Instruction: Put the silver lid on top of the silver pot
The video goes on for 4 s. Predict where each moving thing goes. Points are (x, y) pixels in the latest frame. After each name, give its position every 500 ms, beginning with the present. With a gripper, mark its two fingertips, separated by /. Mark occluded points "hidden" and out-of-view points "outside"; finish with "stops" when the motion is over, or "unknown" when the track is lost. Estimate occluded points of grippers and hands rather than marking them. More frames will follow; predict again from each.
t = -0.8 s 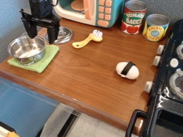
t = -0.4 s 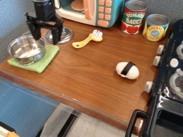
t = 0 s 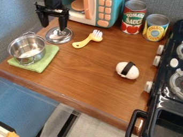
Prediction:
silver lid: (59, 35) (59, 35) (59, 35) (59, 34) (58, 21) (41, 30) (30, 37) (28, 41) (25, 46)
black robot gripper: (45, 27)/(62, 31) (46, 28)/(61, 30) (53, 31)/(62, 32) (57, 31)/(63, 32) (56, 20)/(62, 20) (38, 27)/(44, 28) (26, 33)/(33, 34) (24, 38)/(30, 39) (22, 43)/(28, 43)

